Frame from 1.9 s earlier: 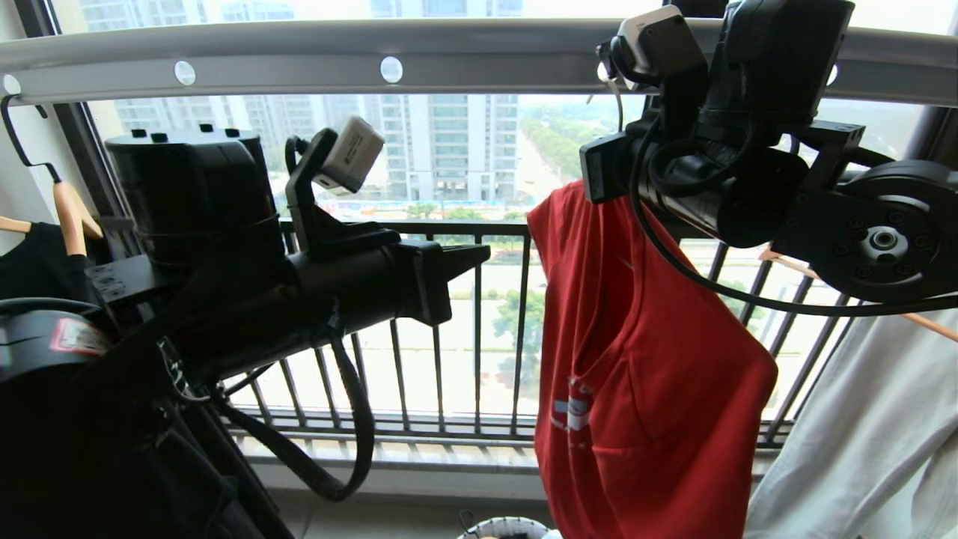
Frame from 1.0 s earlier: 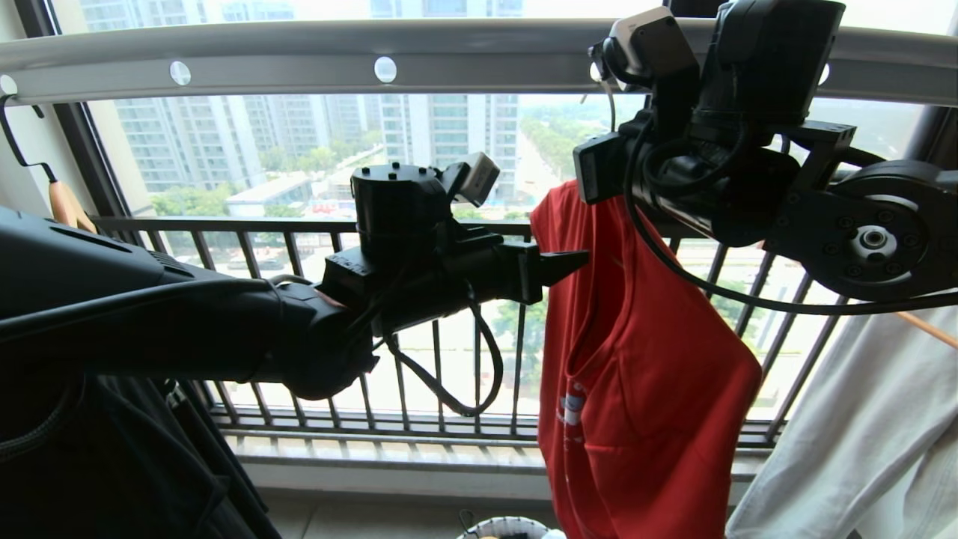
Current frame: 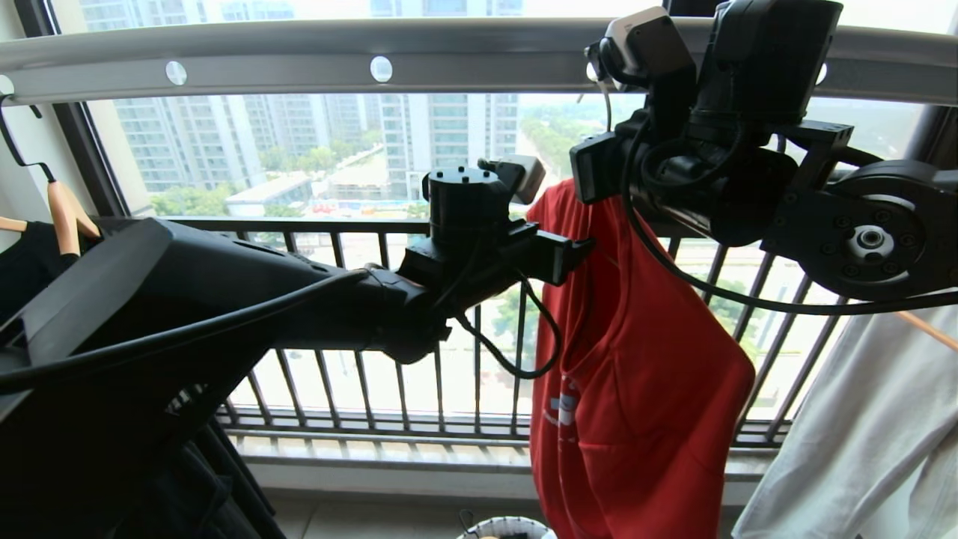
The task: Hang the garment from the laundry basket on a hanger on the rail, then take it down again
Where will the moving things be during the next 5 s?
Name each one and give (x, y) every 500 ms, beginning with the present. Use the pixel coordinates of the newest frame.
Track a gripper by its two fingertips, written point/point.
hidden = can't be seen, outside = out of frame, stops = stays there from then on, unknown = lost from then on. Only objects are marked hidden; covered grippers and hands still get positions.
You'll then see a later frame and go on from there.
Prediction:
red T-shirt: (636, 383) (632, 381) (596, 366) (581, 367) (581, 368) (581, 370) (587, 371) (595, 373) (602, 374) stops
white wire hanger: (621, 232) (620, 233) (615, 237) (604, 238) (600, 240) (601, 240) (603, 239) (604, 239) (605, 238) (610, 239) (615, 239)
robot's left gripper: (543, 222)/(597, 236) (564, 212)/(567, 212) (556, 153)/(559, 154) (536, 166)/(539, 166) (533, 164)/(535, 164) (530, 183)/(532, 183) (517, 190)/(550, 193) (505, 202)/(566, 209) (480, 264)/(538, 277) (464, 282)/(466, 282) (461, 275)/(463, 275)
robot's right gripper: (591, 140)/(596, 138) (591, 140)/(596, 138) (589, 146)/(594, 144) (587, 149)/(593, 147) (589, 150)/(594, 148) (588, 149)/(594, 147) (589, 148)/(595, 146) (590, 147)/(596, 145) (590, 147)/(595, 144) (582, 155)/(587, 153) (587, 160)/(591, 158)

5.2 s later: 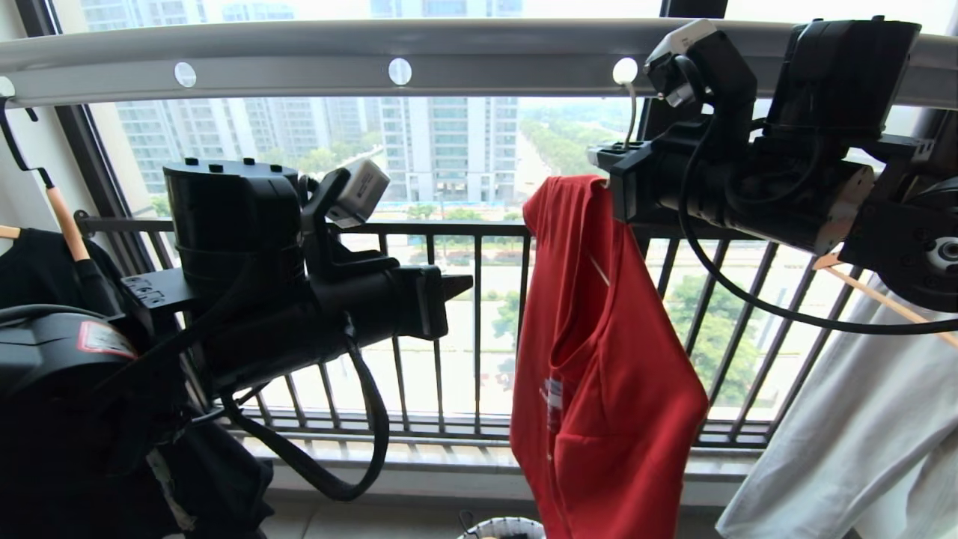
red T-shirt: (605, 374) (625, 385) (647, 407) (660, 412) (677, 412) (677, 412) (683, 411) (688, 409) (678, 403) (669, 398) (664, 393)
white wire hanger: (617, 240) (640, 250) (659, 264) (667, 265) (674, 265) (677, 265) (683, 263) (689, 258) (684, 256) (678, 256) (674, 256)
robot's left gripper: (470, 277)/(473, 277) (518, 287)/(520, 288) (566, 290)/(569, 291) (570, 262)/(612, 274) (555, 224)/(619, 241) (556, 231)/(631, 253) (559, 219)/(642, 242) (555, 202)/(638, 221) (541, 198)/(622, 215) (558, 197)/(597, 205) (563, 161)/(566, 161)
robot's right gripper: (595, 163)/(600, 160) (621, 172)/(625, 170) (629, 175)/(633, 172) (631, 167)/(636, 164) (633, 163)/(637, 160) (633, 161)/(637, 158) (637, 157)/(641, 154) (646, 147)/(650, 144) (649, 157)/(653, 154) stops

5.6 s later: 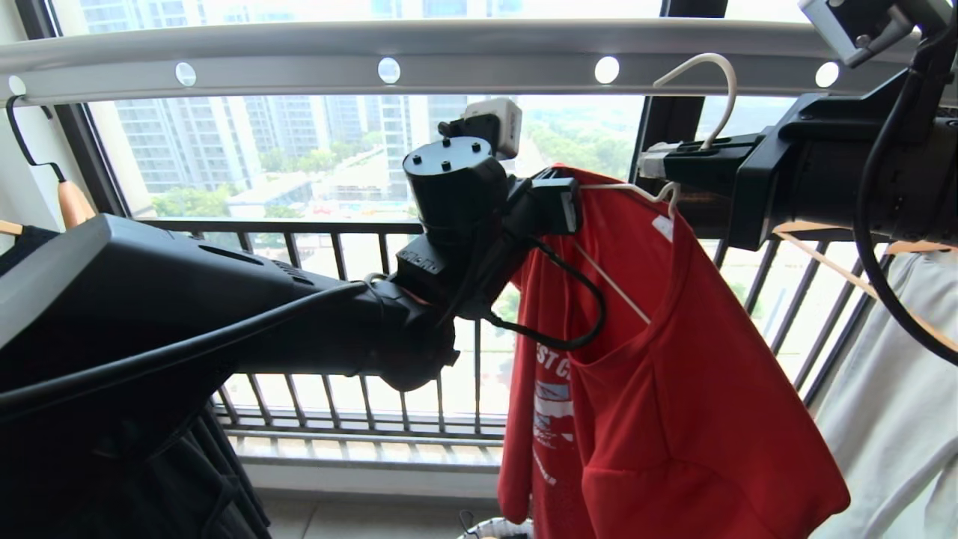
red T-shirt: (659, 386) (664, 393) (659, 400) (640, 417) (635, 422) (638, 435) (643, 447) (651, 449) (645, 448) (628, 440) (616, 423)
white wire hanger: (669, 256) (669, 260) (665, 269) (643, 291) (638, 298) (642, 312) (648, 324) (651, 324) (646, 326) (631, 318) (621, 300)
robot's left gripper: (557, 165)/(560, 165) (550, 185)/(553, 185) (546, 197)/(549, 197) (515, 204)/(518, 204) (513, 202)/(515, 202) (501, 195)/(547, 194) (503, 232)/(572, 240) (485, 244)/(564, 257) (470, 261)/(534, 277) (464, 270)/(466, 270) (420, 236)/(423, 237)
robot's right gripper: (649, 159)/(653, 156) (646, 162)/(650, 159) (638, 177)/(642, 173) (630, 197)/(634, 193) (622, 205)/(626, 201) (620, 208)/(624, 204) (619, 206)/(623, 202) (621, 201)/(625, 198) (619, 202)/(623, 198) (603, 207)/(607, 204) (600, 184)/(605, 181)

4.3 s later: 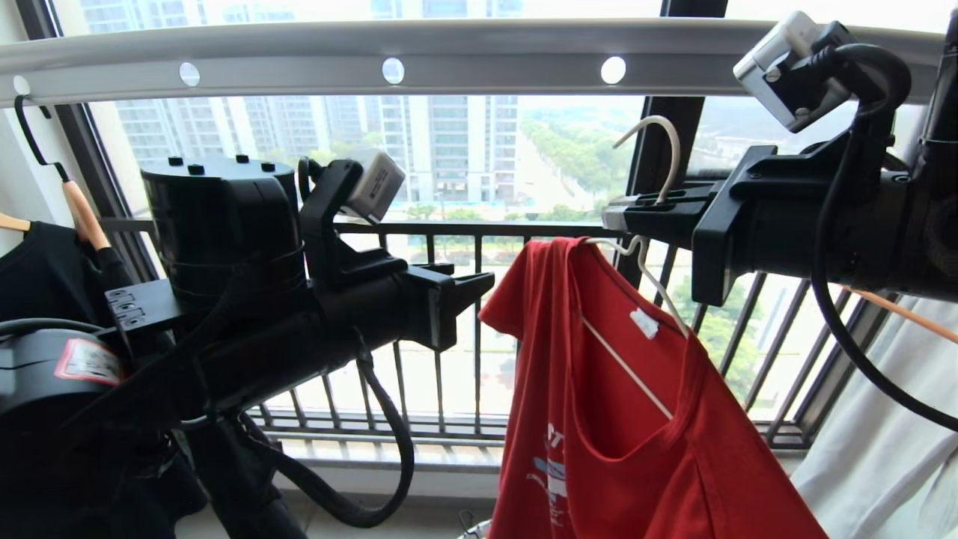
red T-shirt: (639, 448) (619, 431) (614, 414) (616, 401) (605, 386) (591, 377) (576, 370) (572, 380) (572, 380) (575, 381) (586, 383)
white wire hanger: (641, 328) (623, 308) (620, 290) (621, 268) (614, 251) (607, 242) (600, 235) (594, 249) stops
robot's left gripper: (455, 264)/(494, 273) (436, 261)/(439, 262) (417, 231)/(420, 231) (419, 232)/(422, 233) (415, 224)/(418, 224) (410, 216)/(413, 216) (407, 215)/(411, 215) (403, 210)/(406, 210) (391, 192)/(395, 193) (400, 206)/(403, 207) (376, 248)/(379, 249)
robot's right gripper: (611, 210)/(615, 206) (598, 195)/(603, 192) (606, 183)/(611, 180) (615, 150)/(619, 147) (595, 138)/(600, 135) (578, 128)/(583, 125) (593, 122)/(598, 119) (578, 149)/(582, 146) (575, 160)/(580, 156) (576, 183)/(621, 152) (705, 217)/(750, 178)

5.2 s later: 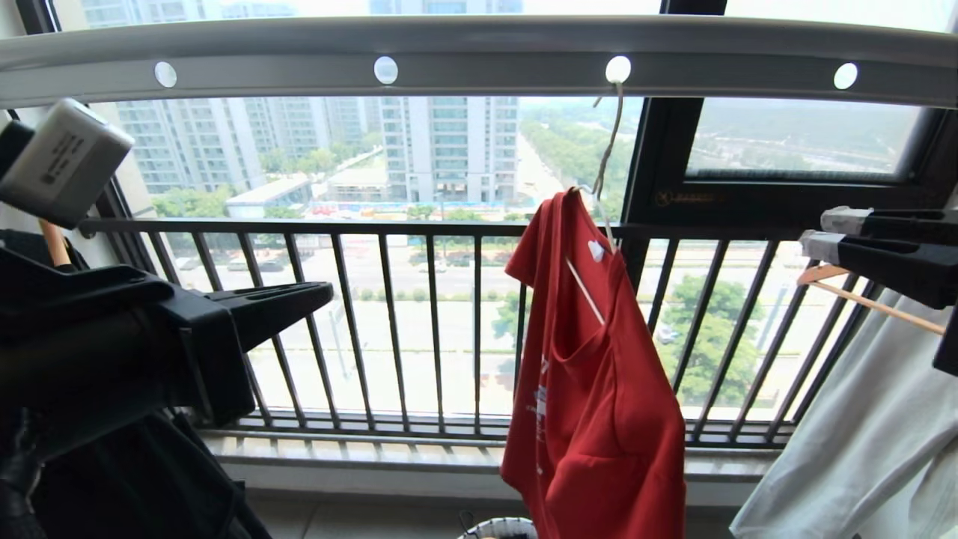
red T-shirt: (591, 383) (607, 386) (599, 382) (603, 382) (610, 384) (613, 386) (624, 387) (625, 385) (621, 381) stops
robot's left gripper: (325, 284)/(328, 285) (40, 349)/(43, 349) outside outside outside stops
robot's right gripper: (805, 236)/(820, 222) outside outside outside outside outside outside stops

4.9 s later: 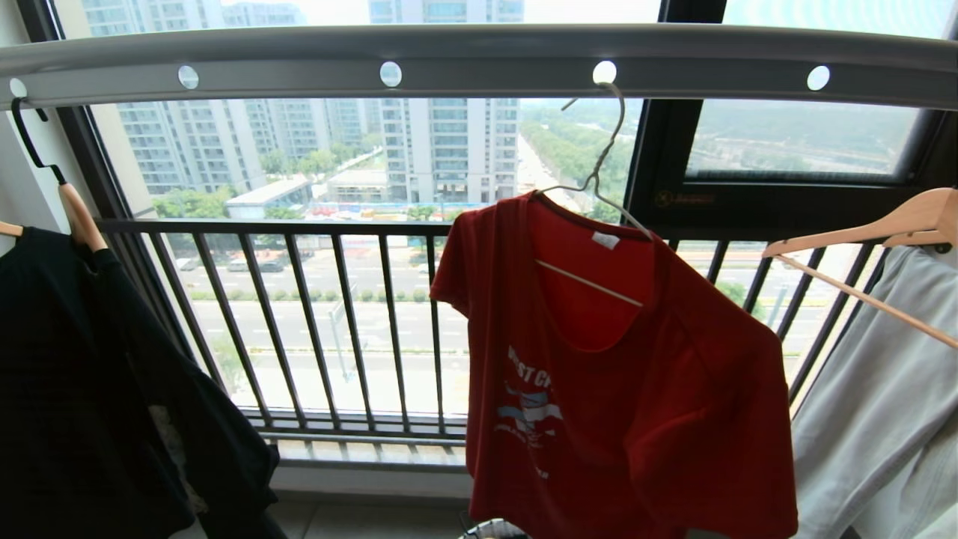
robot's right gripper: outside outside outside outside outside outside (742, 159)/(758, 157) (632, 177)/(673, 166) (580, 178)/(630, 163) (560, 188)/(612, 171) (561, 188)/(593, 177)

